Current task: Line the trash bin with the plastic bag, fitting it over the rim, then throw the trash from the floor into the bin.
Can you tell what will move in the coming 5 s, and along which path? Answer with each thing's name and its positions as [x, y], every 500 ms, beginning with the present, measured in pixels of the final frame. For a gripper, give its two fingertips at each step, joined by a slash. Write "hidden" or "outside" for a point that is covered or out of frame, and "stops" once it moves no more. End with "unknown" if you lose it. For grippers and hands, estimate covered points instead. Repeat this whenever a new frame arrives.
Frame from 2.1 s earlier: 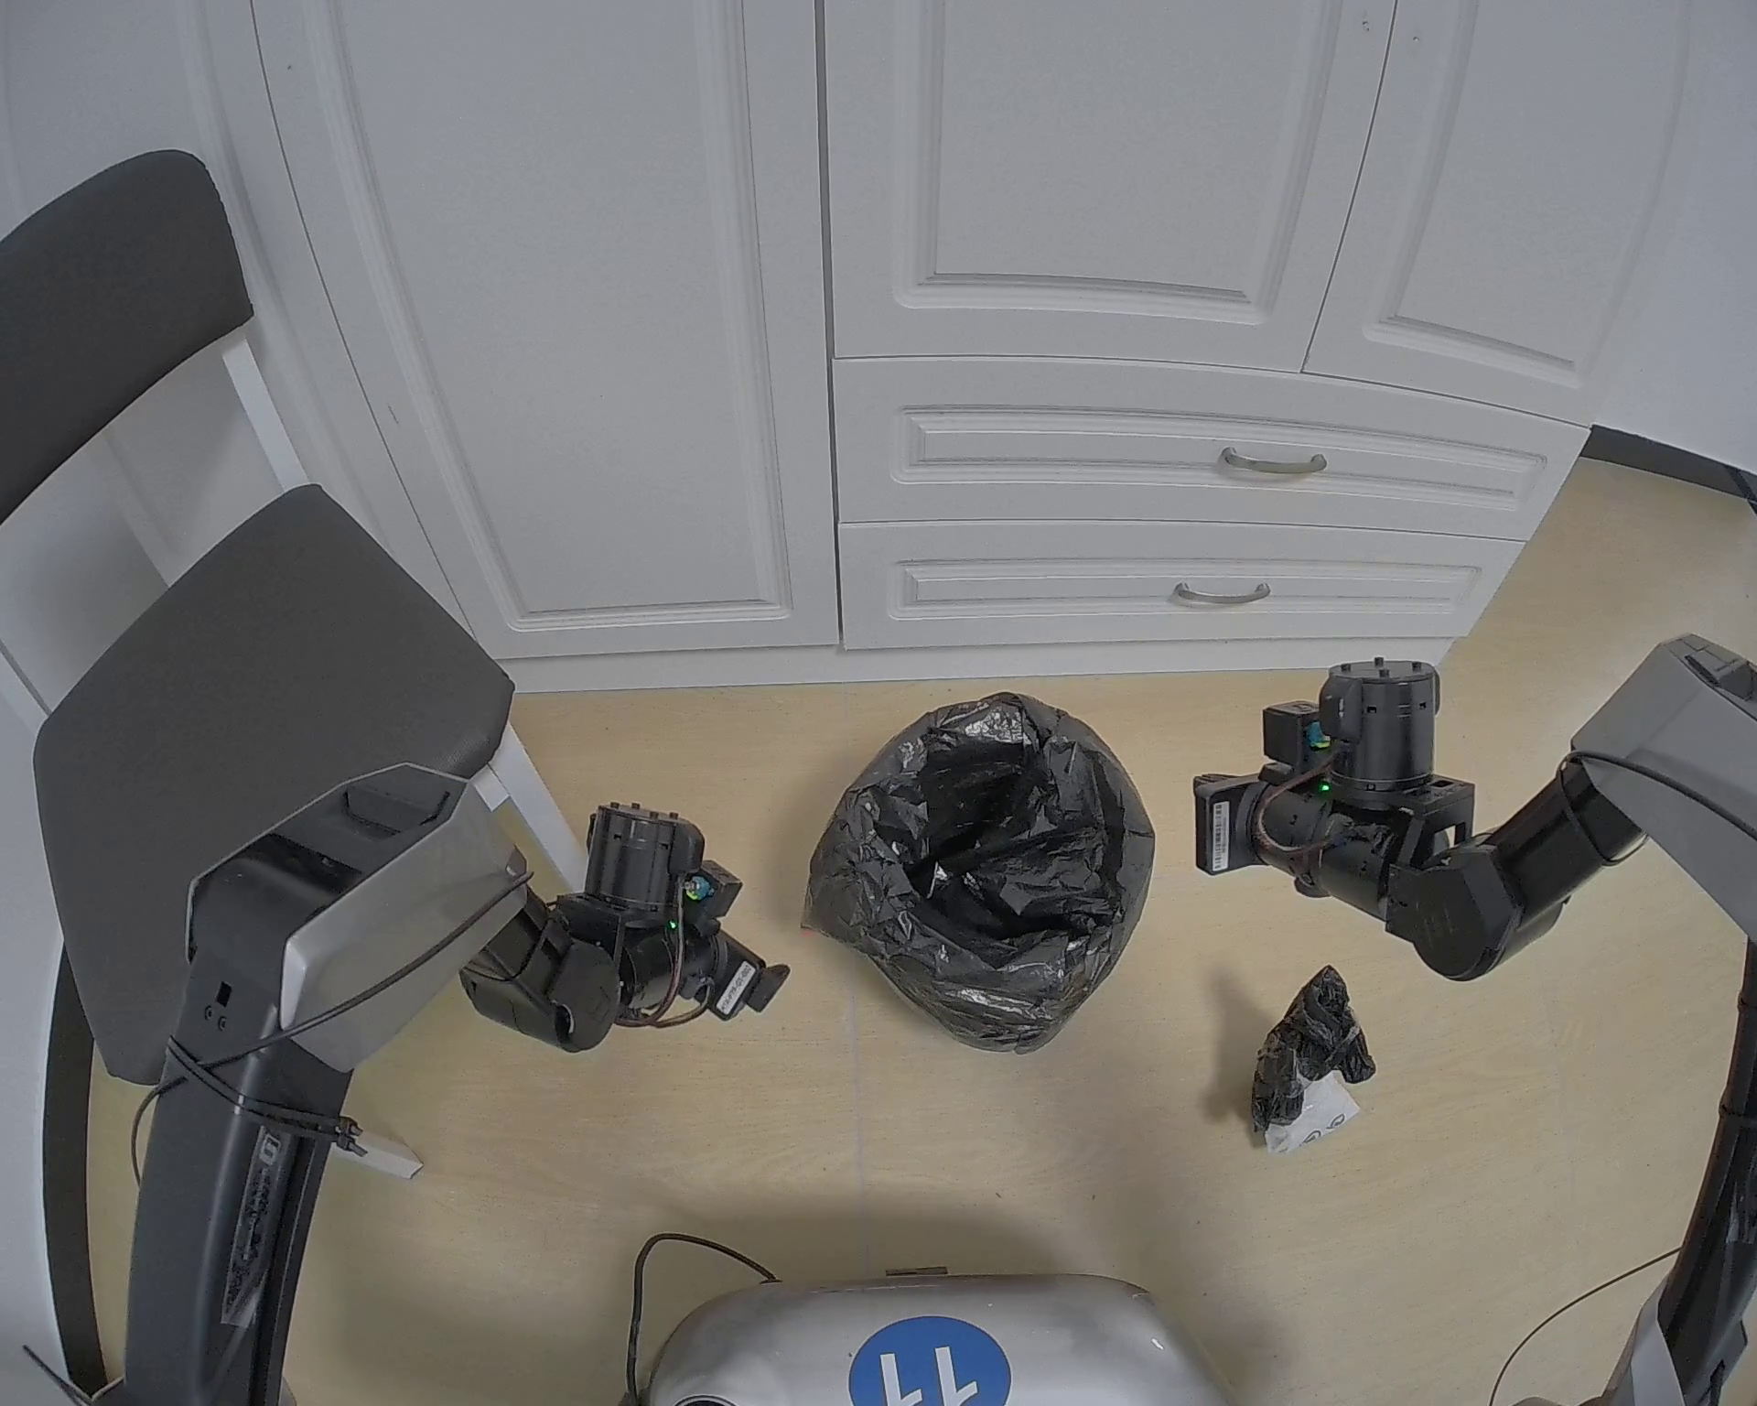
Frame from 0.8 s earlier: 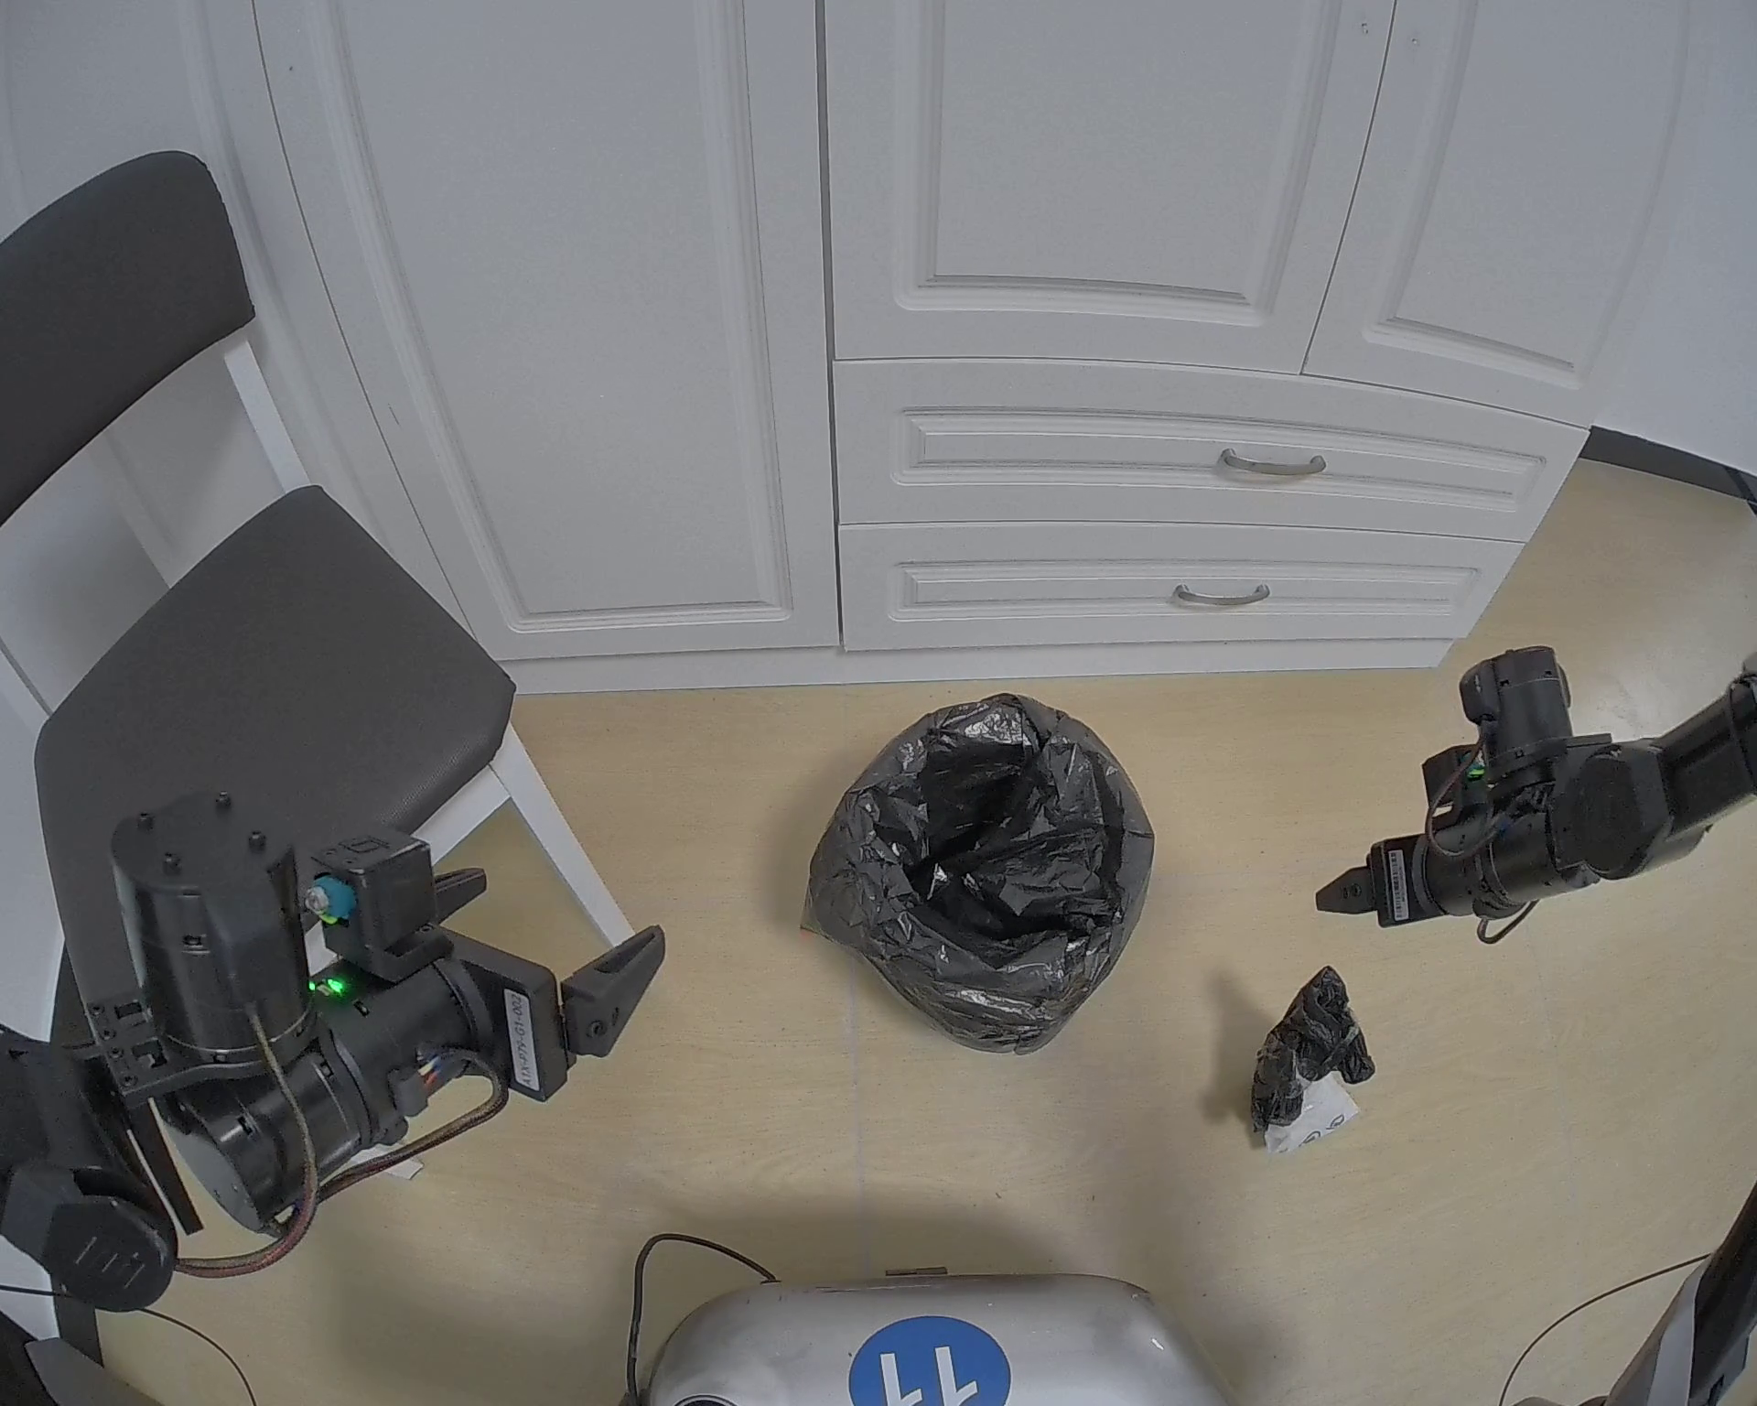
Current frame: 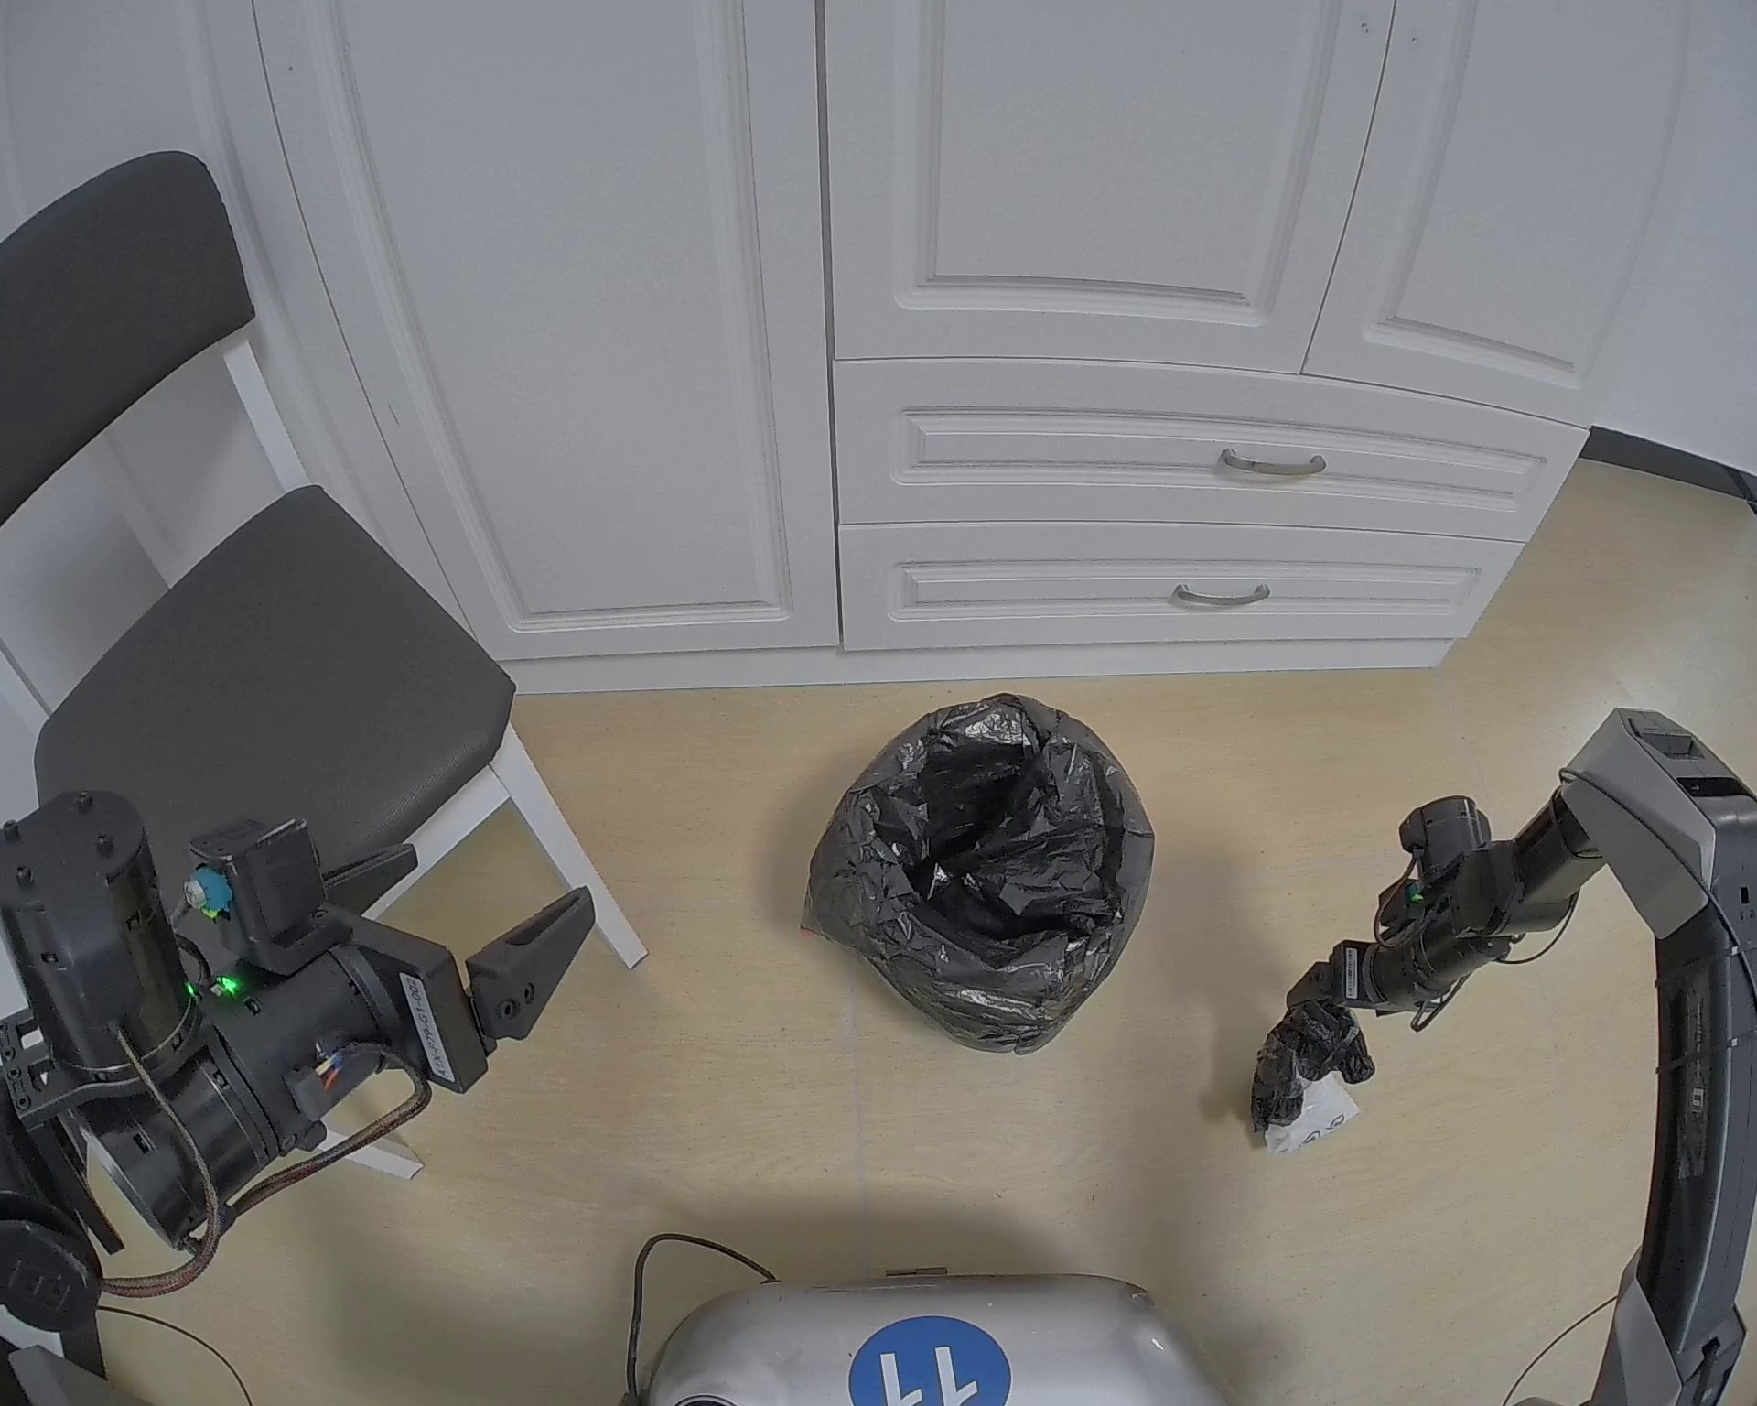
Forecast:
crumpled black plastic wrapper with white label: [1309, 1063] [1309, 1063] [1309, 1062] [1295, 1055] [1287, 1011] [1283, 817] [1191, 643] [1032, 641] [1017, 741] [1021, 838] [1021, 851]
robot's left gripper: [413, 858]/[582, 899] [414, 855]/[583, 895] [417, 857]/[587, 898] [423, 863]/[592, 905] [421, 861]/[589, 903] [398, 832]/[568, 873] [380, 816]/[550, 860] [359, 807]/[529, 859] stops
robot's right gripper: [1294, 1003]/[1377, 1009] [1267, 982]/[1352, 991] [1272, 1020]/[1360, 1021] [1272, 1038]/[1342, 1034] [1296, 975]/[1301, 977] [1337, 787]/[1343, 790] [1243, 589]/[1248, 592] [1049, 684]/[1054, 686] [1031, 779]/[1036, 783] [1066, 802]/[1072, 806] [1059, 812]/[1065, 817]

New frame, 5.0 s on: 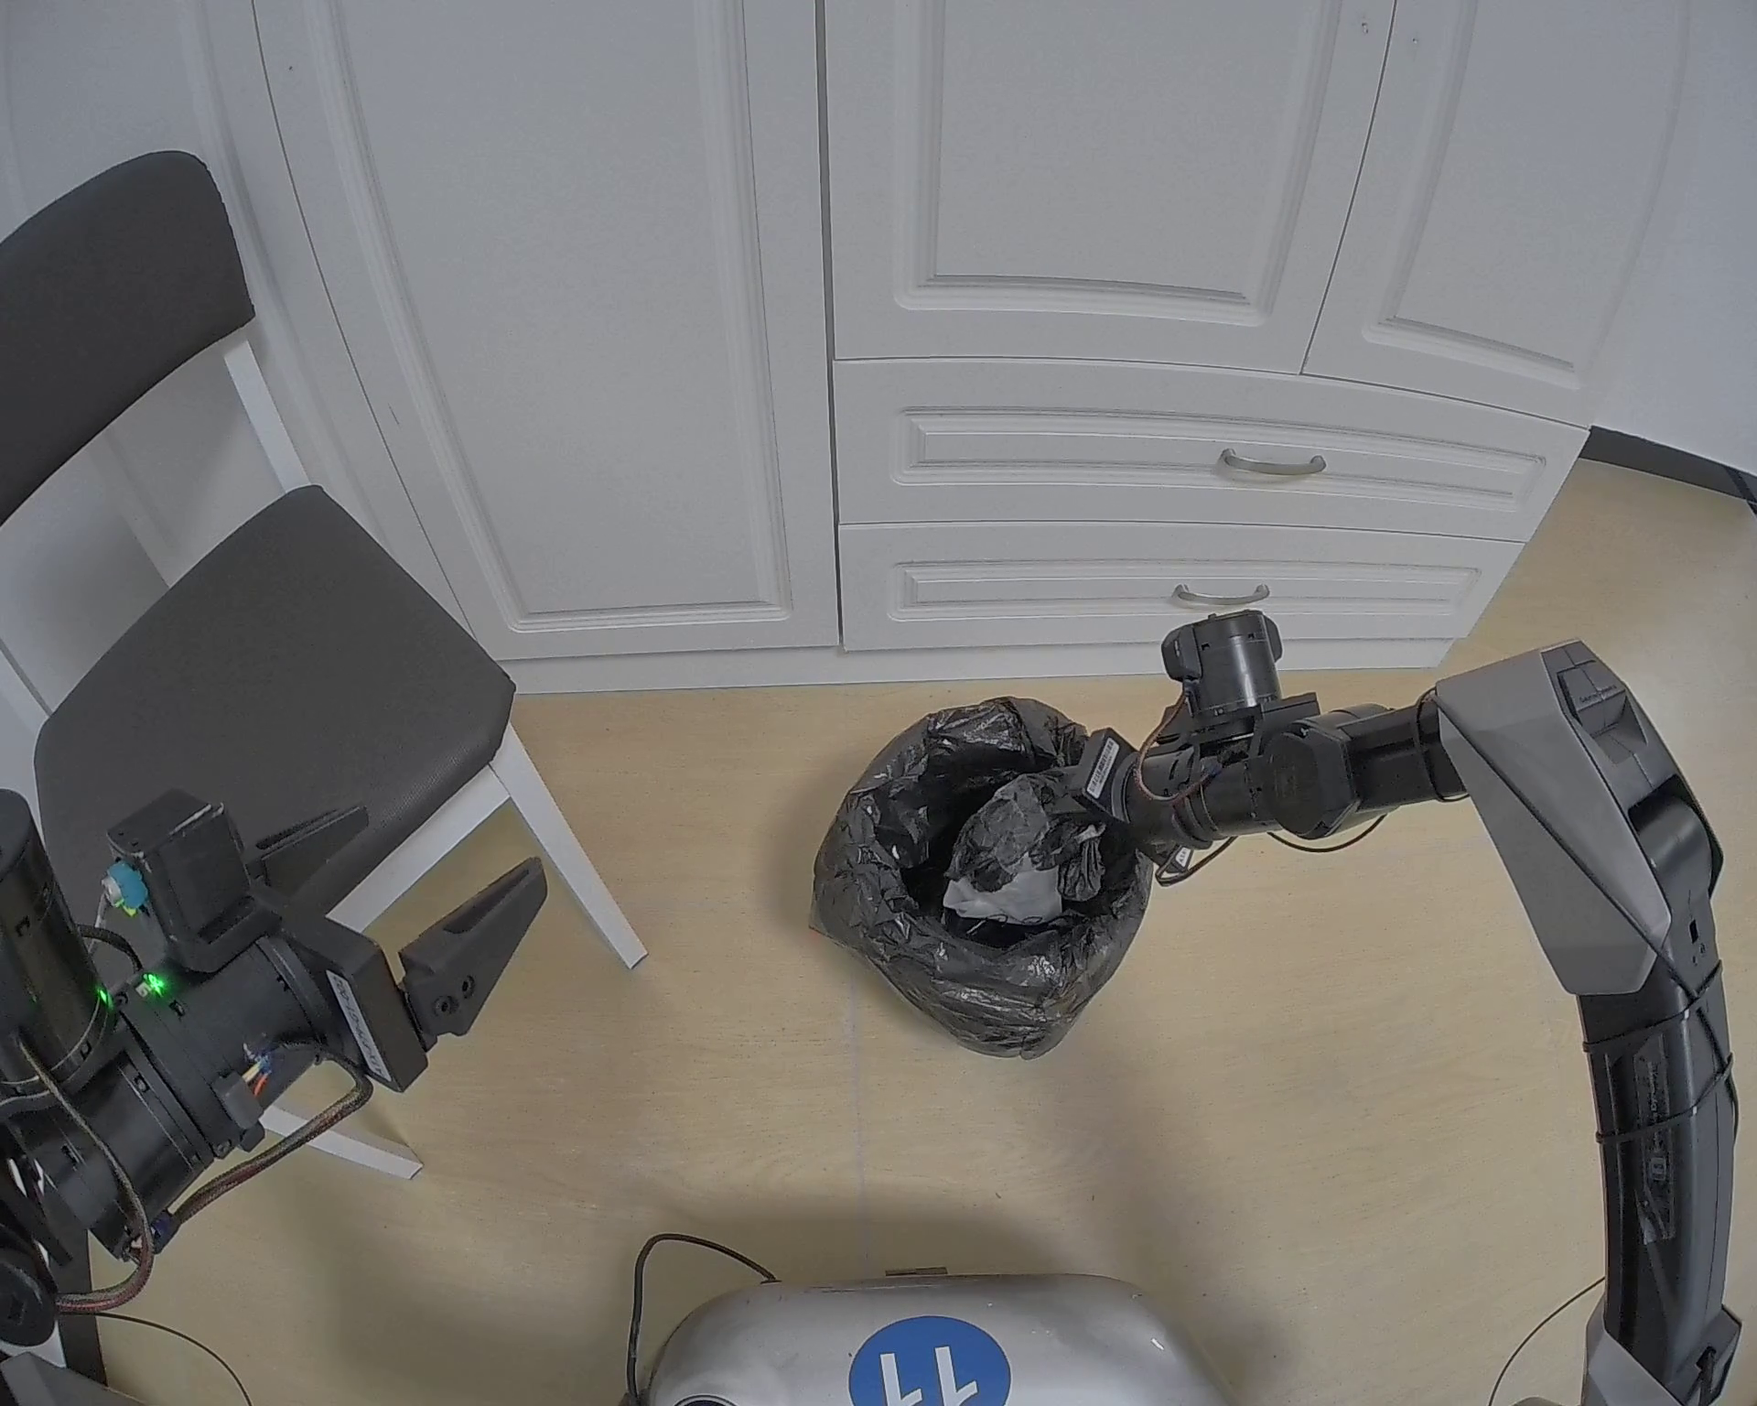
crumpled black plastic wrapper with white label: [1021, 851] [1033, 808] [1008, 818] [993, 843] [1000, 850] [999, 836] [995, 849] [997, 871] stops
robot's right gripper: [1059, 812]/[1065, 817] [1090, 738]/[1095, 743] [1016, 777]/[1022, 782] [1037, 795]/[1043, 799] [1030, 822]/[1035, 827] [1029, 790]/[1035, 795] [1031, 796]/[1039, 801] [987, 769]/[1082, 832] [1015, 748]/[1122, 798] [1078, 785]/[1195, 771] [1170, 841]/[1273, 776]

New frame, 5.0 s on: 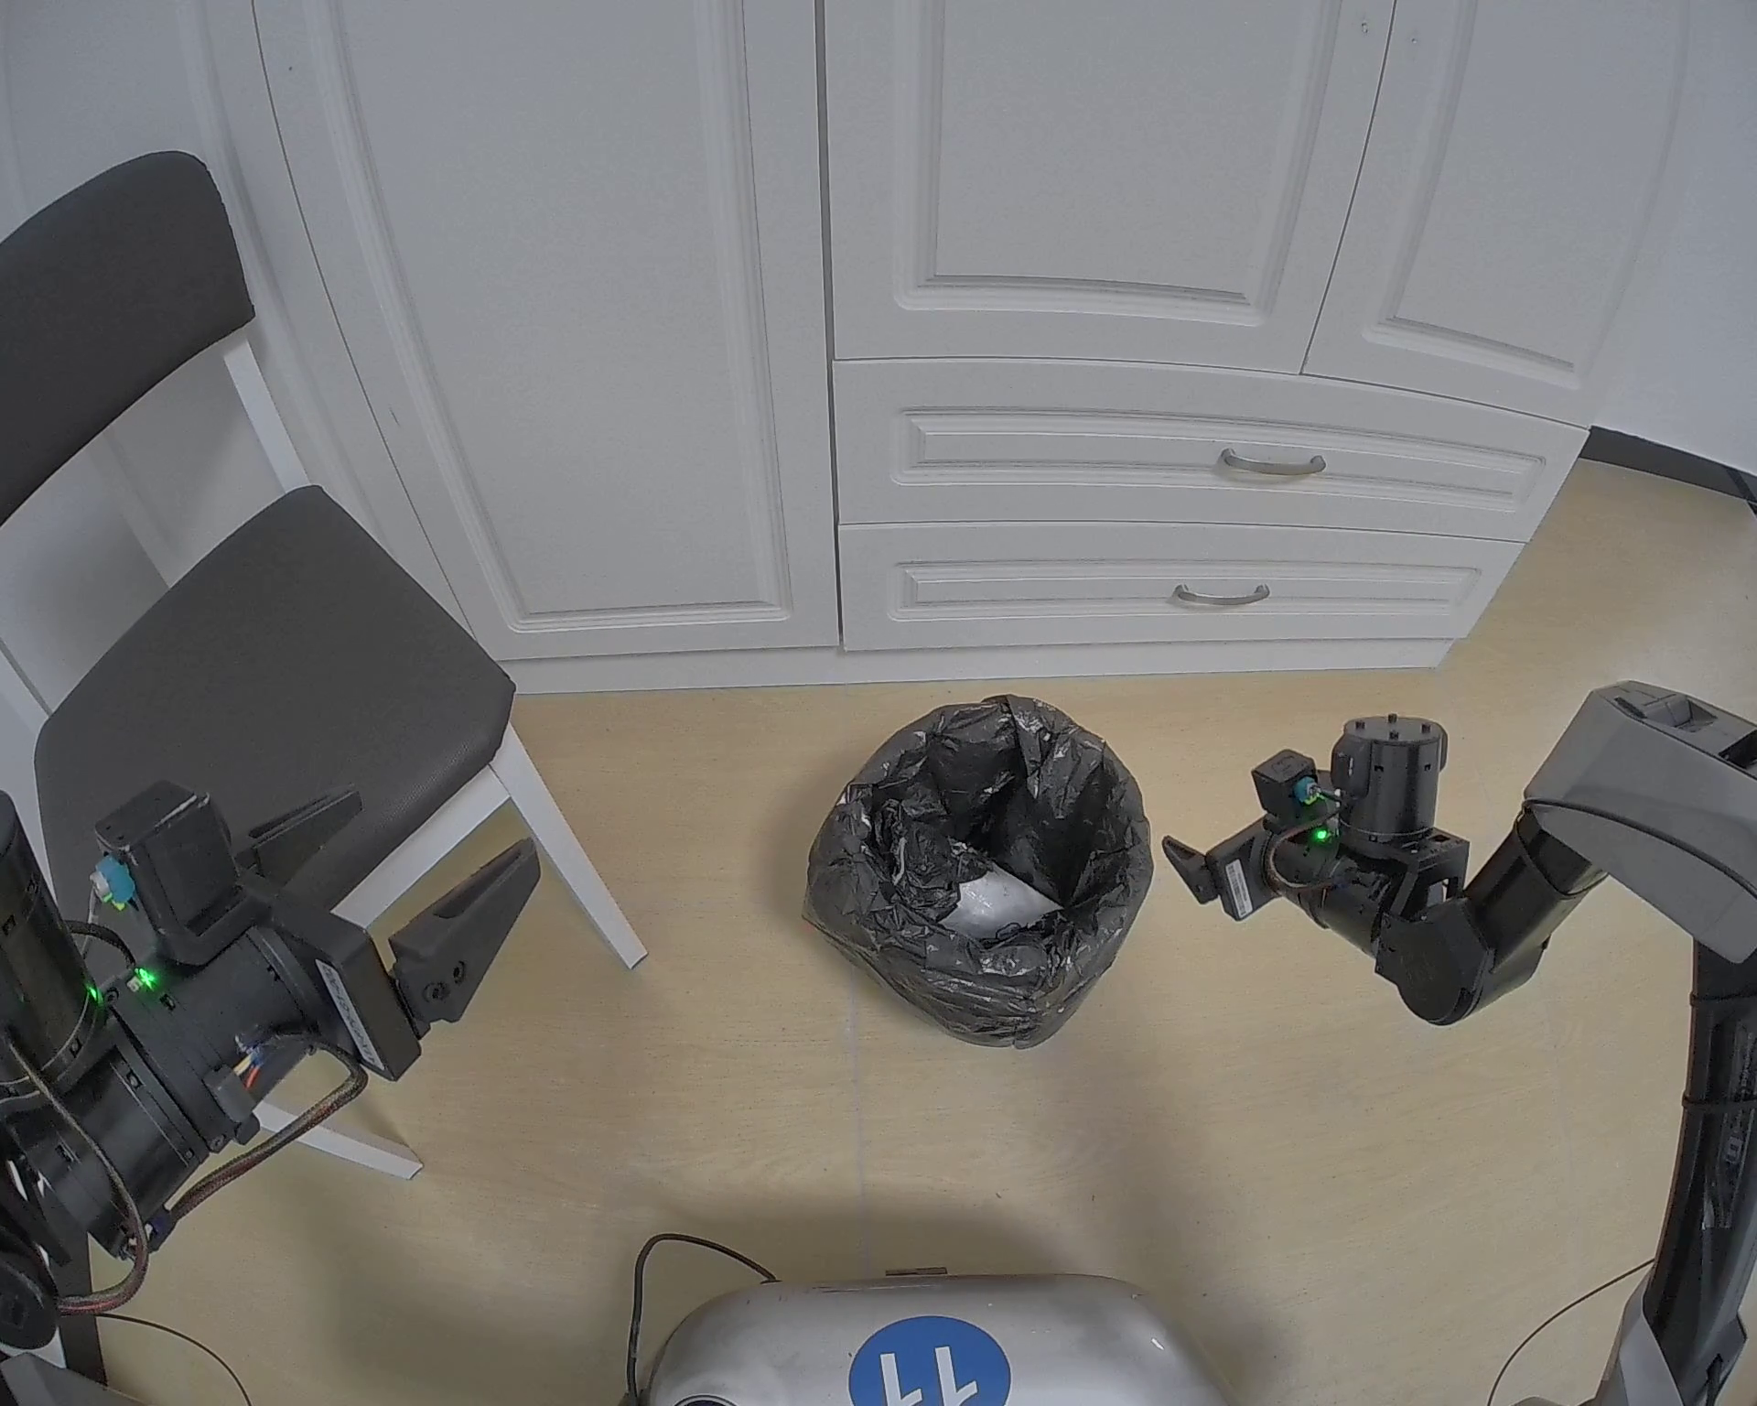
robot's left gripper: [355, 799]/[525, 851] [355, 799]/[524, 851] [356, 800]/[526, 851] [362, 826]/[532, 881] [336, 878]/[498, 934] [258, 909]/[409, 955] [159, 861]/[299, 900] outside outside outside outside
robot's right gripper: [1170, 841]/[1273, 776] [1159, 892]/[1256, 831] [1141, 865]/[1239, 825] [1149, 902]/[1244, 860] [1200, 902]/[1307, 868] [1303, 840]/[1417, 802] [1374, 858]/[1490, 826] [1619, 529]/[1712, 554] outside outside outside

